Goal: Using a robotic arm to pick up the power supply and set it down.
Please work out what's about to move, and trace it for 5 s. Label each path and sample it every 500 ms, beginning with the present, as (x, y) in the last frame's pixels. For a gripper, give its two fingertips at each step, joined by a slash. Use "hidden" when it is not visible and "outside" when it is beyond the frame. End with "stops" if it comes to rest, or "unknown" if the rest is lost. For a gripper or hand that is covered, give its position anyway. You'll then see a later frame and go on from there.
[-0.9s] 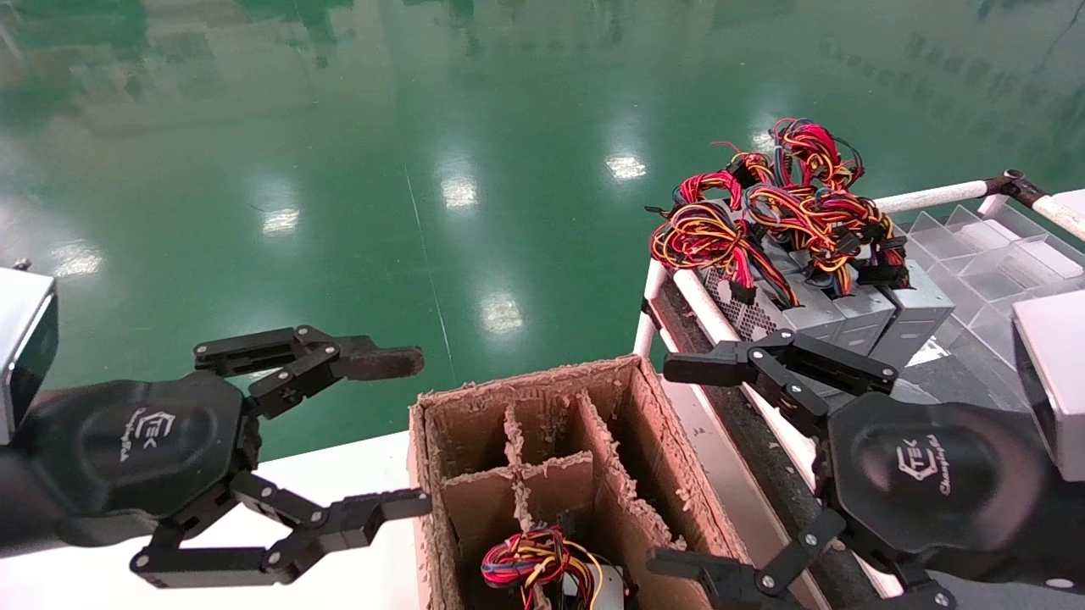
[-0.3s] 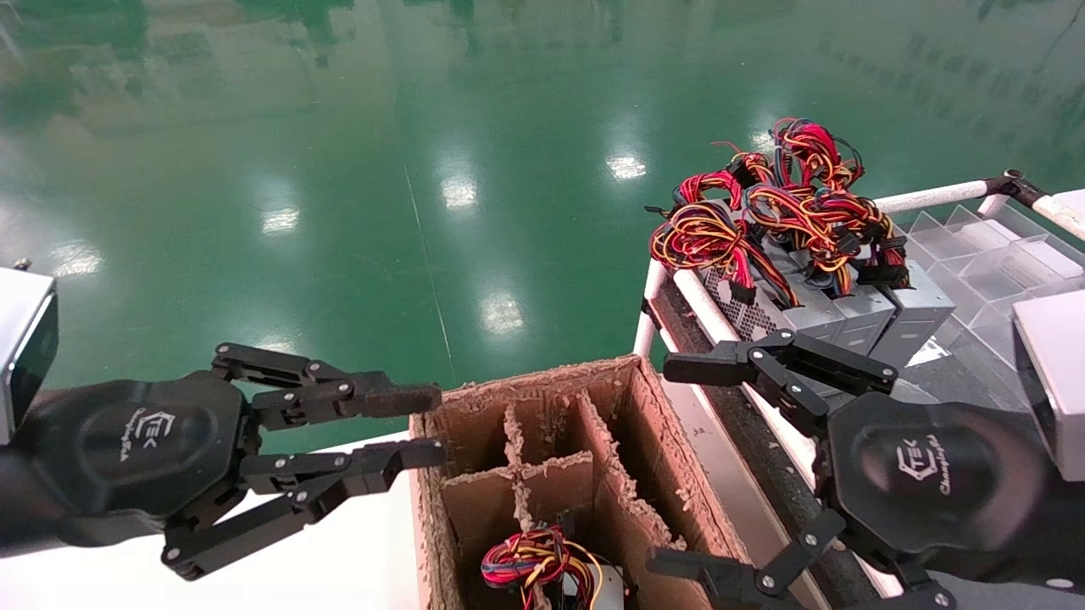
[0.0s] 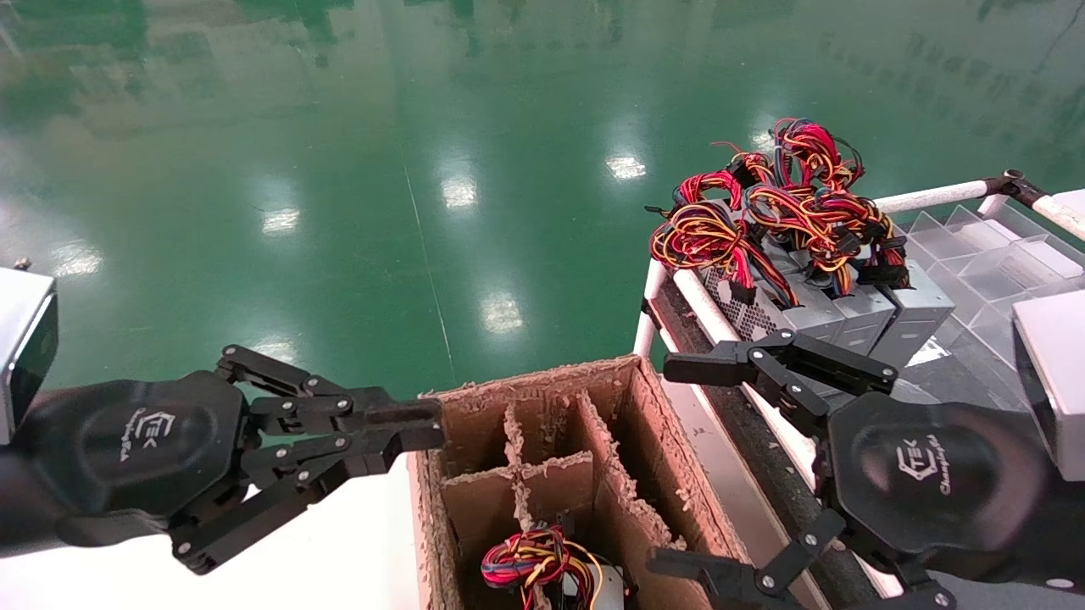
grey power supply with coloured cables: (556, 583) (556, 583) (556, 583) (556, 583) (556, 583) (556, 583) (556, 583) (556, 583) (555, 581) (562, 548) (581, 475)
robot's left gripper: (443, 442)/(442, 405) (444, 432)/(443, 414) (440, 455)/(439, 393) (425, 496)/(425, 364) (409, 523)/(411, 348) stops
robot's right gripper: (654, 557)/(663, 403) (654, 557)/(663, 403) (654, 557)/(663, 403) (654, 555)/(664, 403) (644, 594)/(652, 455) outside/(602, 523) outside/(553, 531) outside/(523, 553) (511, 606)/(509, 569) (511, 557)/(511, 540) (545, 405)/(548, 389)

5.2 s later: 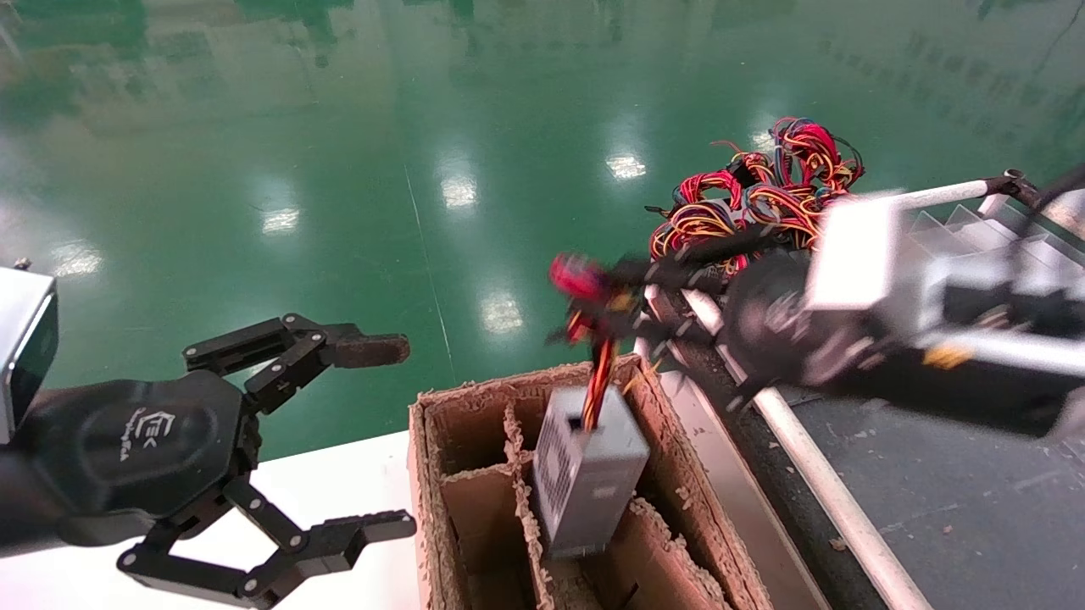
grey power supply with coloured cables: (590, 441) (713, 370) (887, 378) (969, 467) (1014, 532) (938, 418) (907, 382) (906, 398) (879, 369) (857, 349) (844, 341)
robot's right gripper: (583, 321)/(587, 304) (748, 184)/(755, 164) (968, 195)/(978, 174) outside outside (1025, 288)/(1034, 272) (973, 289)/(981, 274) (964, 296)/(972, 281) (924, 258)/(932, 244) (895, 233)/(902, 220) (891, 224)/(902, 203)

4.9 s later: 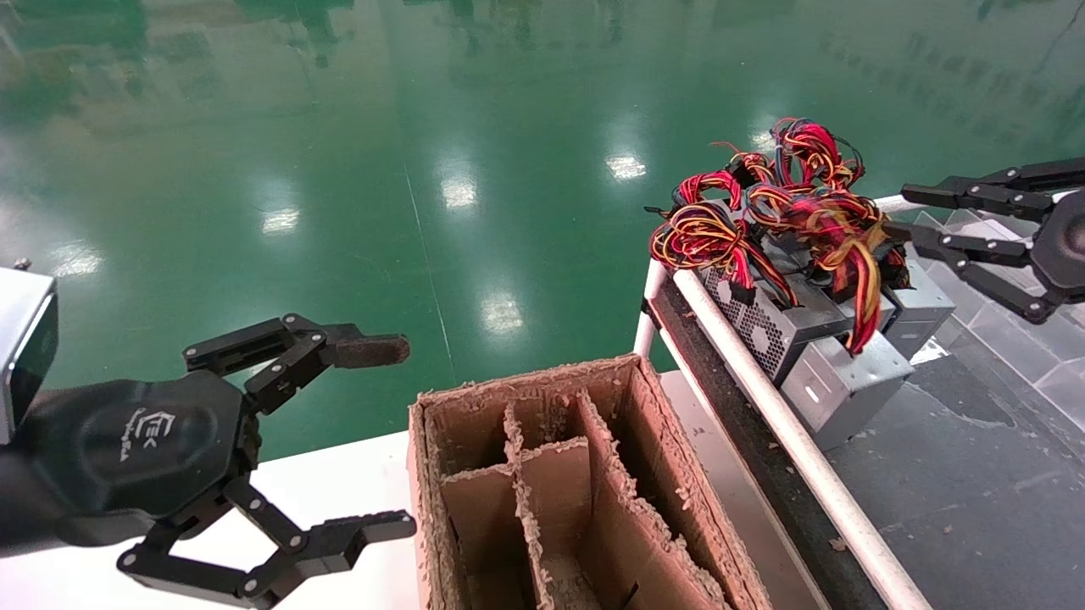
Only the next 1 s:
robot's right gripper: (892, 231)/(901, 214) (867, 214)/(890, 173) (794, 285)/(827, 206)

